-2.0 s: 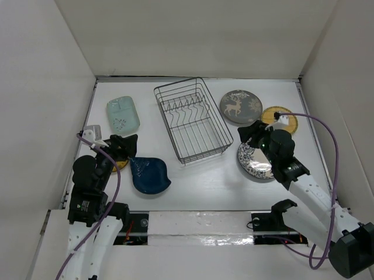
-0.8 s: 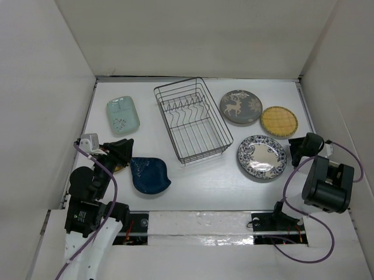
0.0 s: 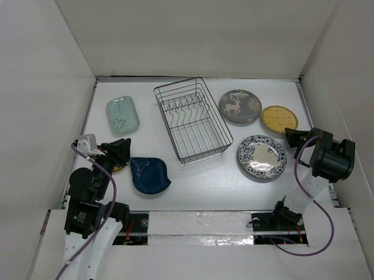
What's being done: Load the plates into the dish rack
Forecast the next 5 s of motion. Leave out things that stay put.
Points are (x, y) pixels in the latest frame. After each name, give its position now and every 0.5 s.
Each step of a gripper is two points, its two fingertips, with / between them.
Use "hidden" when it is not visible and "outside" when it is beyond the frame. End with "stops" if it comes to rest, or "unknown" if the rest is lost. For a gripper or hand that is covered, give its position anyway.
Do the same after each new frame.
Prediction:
yellow woven plate: (279, 120) (283, 94) (246, 90) (209, 86) (208, 88) (206, 87) (202, 99) stops
robot's right gripper: (287, 129)/(287, 129) (289, 106)/(289, 106) (229, 71)/(229, 71) (220, 85)/(220, 85) (219, 86)/(219, 86) (217, 85)/(217, 85) (209, 98)/(209, 98) (203, 92)/(207, 91) (155, 149)/(162, 141) (154, 165)/(160, 153) (156, 168)/(158, 164)

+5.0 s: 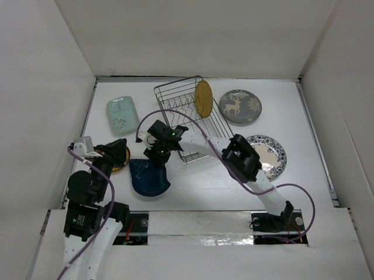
dark blue leaf-shaped plate: (149, 177) (153, 183) (158, 131) (192, 85) (199, 81) (199, 82) (198, 87) (194, 97) (193, 100) stops
robot's left gripper: (121, 138)/(124, 138) (120, 139)/(124, 138) (119, 139)/(125, 138) (119, 139)/(125, 138) (119, 139)/(125, 138) (119, 139)/(125, 138) (119, 139)/(125, 138) (119, 139)/(125, 138) (119, 138)/(122, 137) (113, 139)/(115, 138) (113, 139)/(116, 138)
robot's right gripper: (156, 168)/(158, 164) (159, 168)/(159, 168) (172, 119)/(172, 119) (206, 76)/(206, 76) (208, 80)/(208, 80) (208, 82)/(208, 82) (203, 87)/(203, 87) (195, 98)/(199, 95) (184, 95)/(184, 95) (124, 142)/(131, 137) (126, 159)/(133, 156)

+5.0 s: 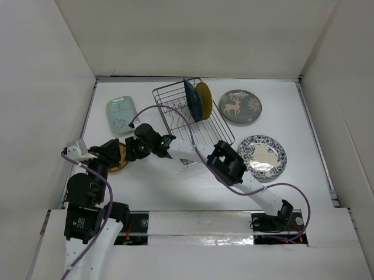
yellow woven plate: (203, 101) (203, 101) (203, 101) (203, 101) (203, 101) (204, 101) (205, 100) (206, 100) (206, 100) (210, 99) (211, 99)
small yellow plate with brown rim: (114, 157) (114, 152) (118, 139) (170, 89) (191, 91) (190, 95) (191, 96) (193, 97) (193, 97) (198, 102) (198, 102)
wire dish rack: (193, 121) (193, 121) (193, 121) (193, 121) (193, 121) (193, 121) (194, 121) (195, 121) (195, 121) (200, 120) (201, 120)
robot's right gripper: (126, 159)/(133, 156) (126, 158)/(126, 158) (138, 134)/(138, 134) (201, 88)/(201, 88) (202, 89)/(202, 89) (196, 94)/(196, 94) (198, 98)/(198, 98) (202, 99)/(202, 99) (201, 99)/(201, 99) stops

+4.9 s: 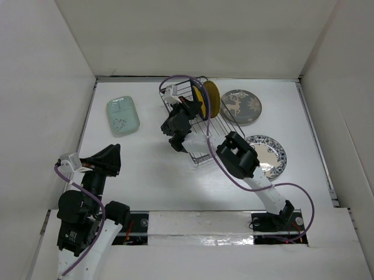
small yellow plate with brown rim: (199, 102) (193, 103) (191, 105) stops
pale green rectangular plate: (123, 116) (123, 116) (123, 116) (123, 116) (123, 116) (123, 116) (123, 116) (123, 116) (123, 116) (125, 114) (122, 107)
robot's left gripper: (112, 144)/(117, 143) (112, 144)/(117, 143) (114, 143)/(120, 142) (117, 141)/(122, 140) (122, 139)/(126, 138) (135, 134)/(136, 133) (119, 123)/(124, 119) (104, 134)/(111, 126) (111, 125)/(116, 119) (117, 120)/(117, 119) (113, 117)/(114, 115)
robot's right gripper: (201, 101)/(201, 101) (193, 105)/(193, 105) (189, 106)/(193, 106) (183, 96)/(194, 94) (190, 109)/(190, 109) (176, 129)/(176, 129) (191, 140)/(191, 140) (198, 144)/(200, 143) (199, 143)/(201, 142) (198, 143)/(201, 141) (179, 146)/(194, 136)

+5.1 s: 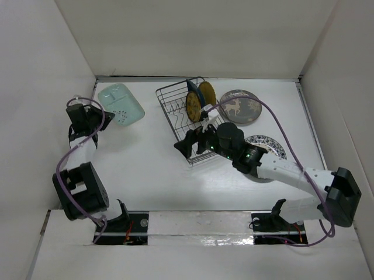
pale green rectangular plate: (121, 105) (141, 117) (147, 118) (166, 112) (186, 92) (190, 94) (192, 101) (189, 104) stops
robot's left gripper: (112, 114)/(113, 113) (129, 125)/(130, 124) (136, 126)/(136, 126) (133, 130)/(141, 125) (142, 131)/(148, 130) (139, 135)/(143, 135) (138, 135)/(143, 135) (138, 135)/(143, 135) (138, 135)/(143, 135) (138, 135)/(143, 135) (138, 135)/(140, 135)
robot's right gripper: (175, 144)/(189, 134) (155, 120)/(170, 114) (154, 125)/(158, 124) (168, 125)/(169, 125) (194, 97)/(197, 96) (199, 94)/(202, 93) (200, 103)/(202, 101) (197, 105)/(199, 104) (194, 108)/(197, 107) (199, 94)/(200, 93) (260, 98)/(268, 104)

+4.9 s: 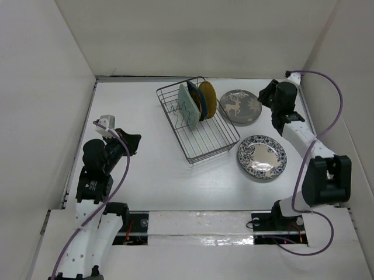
grey deer plate: (240, 106) (240, 106) (236, 103) (252, 93) (228, 94) (203, 95) (183, 95) (183, 101) (182, 105) stops
robot's right gripper: (259, 91)/(264, 94) (254, 113)/(259, 119) (249, 112)/(249, 112) (263, 105)/(263, 105) (234, 80)/(234, 80) (203, 91)/(203, 91) (198, 93)/(198, 93) (191, 102)/(191, 102) (188, 106)/(194, 105) (225, 101)/(225, 101) (287, 149)/(294, 161)

